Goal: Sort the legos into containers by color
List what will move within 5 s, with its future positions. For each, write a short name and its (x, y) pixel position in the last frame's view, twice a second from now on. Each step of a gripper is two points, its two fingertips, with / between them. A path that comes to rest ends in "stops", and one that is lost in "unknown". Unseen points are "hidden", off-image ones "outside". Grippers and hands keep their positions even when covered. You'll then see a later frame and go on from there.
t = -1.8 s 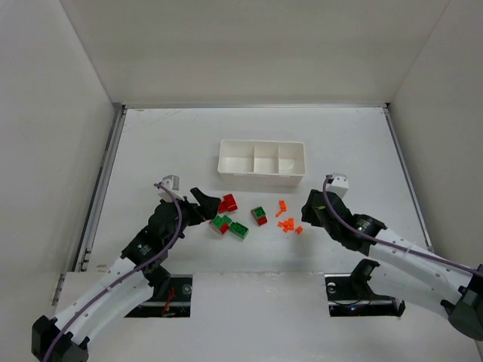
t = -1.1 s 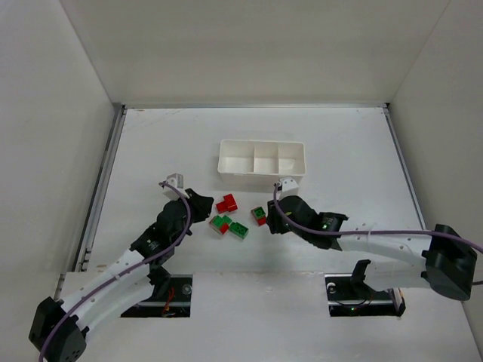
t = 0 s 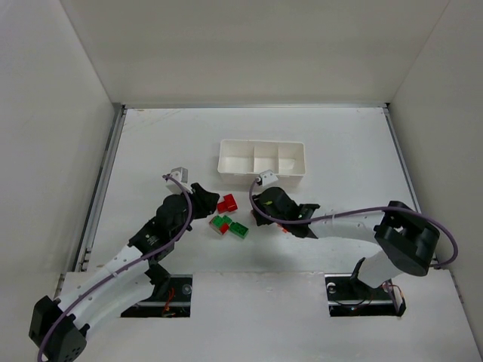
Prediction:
red rounded lego brick: (260, 218) (262, 198) (259, 183) (247, 177) (242, 171) (241, 173) (235, 174) (226, 175) (220, 182) (222, 176) (229, 165)
small green lego brick: hidden hidden (264, 181) (254, 175) (250, 171) (249, 172) (250, 177) (253, 175) (255, 148) hidden (268, 171)
robot's left gripper: (209, 195)/(217, 194) (214, 195)/(224, 193) (231, 182)/(244, 180) (237, 179)/(245, 175) (238, 176)/(244, 172) (238, 174)/(243, 170) (238, 175)/(241, 171) (221, 173)/(224, 171) (217, 183)/(222, 181) (216, 181)/(223, 179) (224, 170)/(232, 168)
robot's right gripper: (254, 212)/(265, 207) (255, 208)/(262, 205) (265, 179)/(270, 180) (253, 171)/(254, 174) (250, 167)/(249, 171) (248, 169)/(247, 173) (247, 170)/(246, 174) (256, 177)/(255, 181) (254, 147)/(258, 149) (261, 156)/(267, 156) (261, 156)/(274, 156)

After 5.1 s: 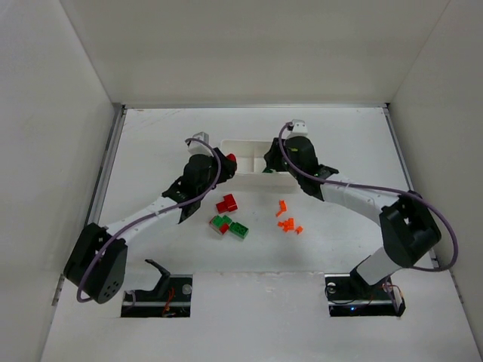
red rounded lego brick: (231, 162) (233, 152) (238, 159) (242, 165) hidden hidden hidden (242, 166) stops
red lego brick: (230, 202) (230, 202) (230, 202) (230, 202) (227, 200) (228, 185) (229, 177) (234, 175) stops
small red lego brick: (222, 207) (222, 207) (222, 207) (222, 207) (220, 205) (220, 190) (221, 183) (226, 180) (229, 177) stops
robot's left gripper: (227, 165)/(234, 163) (229, 154)/(237, 152) (224, 157)/(235, 154) (207, 181)/(216, 177) (201, 190)/(209, 187) (200, 191)/(209, 187) (208, 181)/(218, 176) (216, 179)/(223, 175) (218, 179)/(225, 174) (222, 174)/(227, 171) (225, 174)/(229, 172)
robot's right gripper: (266, 156)/(274, 156) (253, 188)/(266, 184) (242, 203)/(254, 198) (225, 199)/(237, 195) (224, 203)/(233, 200) (227, 194)/(235, 192) (228, 177)/(236, 175) (233, 177)/(240, 176) stops

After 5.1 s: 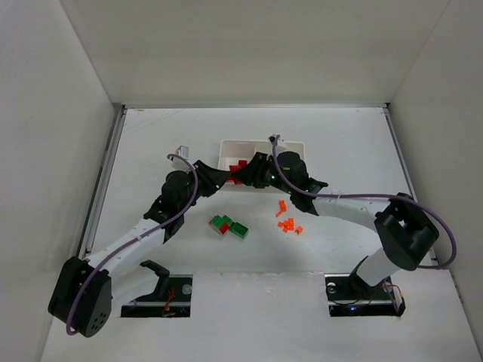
red lego brick: (237, 174) (248, 155) (241, 161) (234, 166) (231, 168) stops
small red lego brick: (229, 176) (222, 183) (226, 173) (231, 163) (236, 159) (249, 168) stops
red flower-print lego piece: (221, 225) (221, 225) (221, 225) (221, 225) (221, 225) (221, 225) (221, 225) (220, 225) (222, 212) (233, 186) (242, 160)
flat green lego piece: (217, 223) (217, 223) (217, 223) (217, 223) (217, 223) (217, 223) (217, 223) hidden hidden hidden (235, 164)
small green lego brick: (227, 220) (227, 220) (227, 220) (227, 220) (227, 220) (227, 220) (227, 220) hidden hidden hidden (253, 156)
robot's left gripper: (225, 174)/(229, 172) (214, 182)/(218, 180) (213, 177)/(217, 174) (221, 161)/(225, 159) (222, 153)/(235, 148) (206, 166)/(215, 162) (195, 189)/(203, 184) (194, 191)/(201, 186) (193, 190)/(200, 185) (190, 177)/(200, 170) (212, 167)/(221, 159)
robot's right gripper: (233, 174)/(239, 174) (246, 156)/(250, 157) (238, 148)/(247, 150) (255, 158)/(257, 158) (253, 187)/(259, 186) (224, 218)/(239, 207) (211, 225)/(225, 212) (213, 228)/(224, 218) (213, 226)/(219, 220) (228, 180)/(234, 178) (243, 159)/(245, 163)

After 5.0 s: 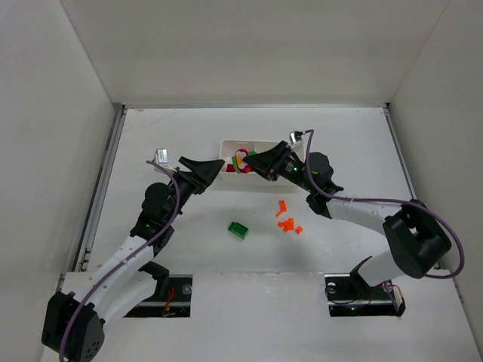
red flower-print lego piece: (242, 161) (242, 157) (242, 154) (241, 155) (242, 156) (242, 158) (247, 162) (266, 152) (283, 154) (301, 159) (299, 163)
flat green lego piece: (235, 164) (234, 161) (233, 157) (233, 158) (233, 159) (235, 161) (239, 166) (239, 161) (256, 150) (271, 148) (273, 151)
small green lego brick: (253, 156) (252, 153) (251, 151) (251, 152) (251, 153) (253, 155) (257, 159) (276, 150) (293, 152) (311, 157) (308, 161)
robot's left gripper: (213, 167)/(222, 160) (223, 167)/(230, 160) (226, 168)/(233, 159) (229, 166)/(234, 158) (230, 166)/(236, 158) (231, 165)/(236, 159) (235, 170)/(240, 164) (235, 167)/(241, 161) (251, 155)/(261, 150) (261, 155)/(275, 150) (261, 156)/(276, 152)
robot's right gripper: (244, 159)/(245, 162) (242, 154)/(241, 159) (243, 152)/(241, 157) (244, 152)/(242, 157) (243, 154)/(241, 159) (244, 156)/(242, 161) (250, 159)/(248, 164) (271, 149)/(269, 153) (285, 152)/(285, 156) (302, 158)/(306, 160) (299, 162)/(304, 164)

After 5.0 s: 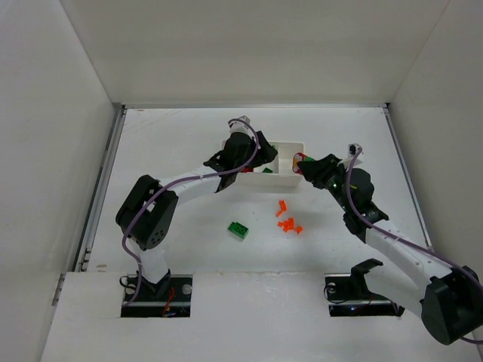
red flower-print lego piece: (299, 163) (296, 165) (281, 165) (262, 164) (254, 164) (250, 164) (245, 164) (244, 168) (238, 174) (226, 176) (220, 173)
flat green lego piece: (273, 151) (271, 165) hidden hidden hidden hidden hidden hidden hidden hidden (270, 167)
small green lego brick: (308, 161) (305, 163) (290, 163) (271, 161) (263, 161) (260, 161) (256, 162) (255, 166) (254, 170) hidden hidden
robot's left gripper: (261, 156)/(276, 152) (260, 158)/(277, 153) (259, 161)/(272, 153) (248, 166)/(256, 157) (245, 162)/(250, 154) (247, 161)/(250, 156) (242, 160)/(244, 156) (240, 165)/(243, 160) (225, 165)/(227, 161) (214, 169)/(216, 165) (214, 171)/(217, 167)
robot's right gripper: (299, 162)/(304, 164) (297, 163)/(302, 166) (285, 167)/(289, 169) (262, 161)/(264, 165) (253, 161)/(253, 165) (251, 161)/(251, 166) (251, 159)/(250, 167) (251, 162)/(251, 166) (255, 162)/(255, 165) (255, 154)/(258, 157) (261, 149)/(267, 150)

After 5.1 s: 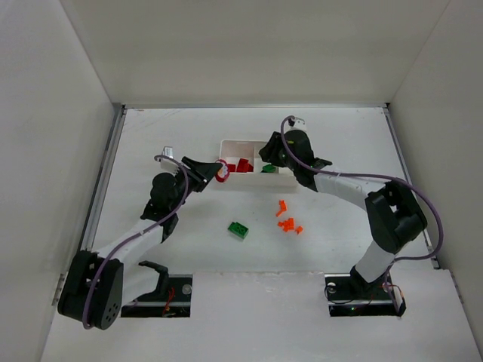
red flower-print lego piece: (222, 170) (231, 161) (233, 157) (235, 164) stops
large green lego brick: (239, 230) (239, 230) (239, 230) (239, 230) (238, 230) (239, 227) (245, 213) (251, 203) stops
robot's left gripper: (217, 168)/(220, 164) (226, 158)/(231, 154) (224, 152)/(236, 146) (211, 164)/(223, 159) (201, 186)/(212, 180) (199, 191)/(211, 186) (213, 196)/(223, 191) (239, 201)/(248, 196) (241, 195)/(246, 192) (243, 196)/(246, 194) (241, 198)/(244, 196)
robot's right gripper: (261, 151)/(270, 154) (269, 160)/(275, 161) (240, 204)/(253, 199) (233, 233)/(243, 224) (236, 232)/(243, 225) (236, 232)/(241, 227) (248, 207)/(254, 204) (250, 204)/(255, 202) (250, 204)/(255, 202) (250, 204)/(255, 202) (260, 191)/(265, 191)

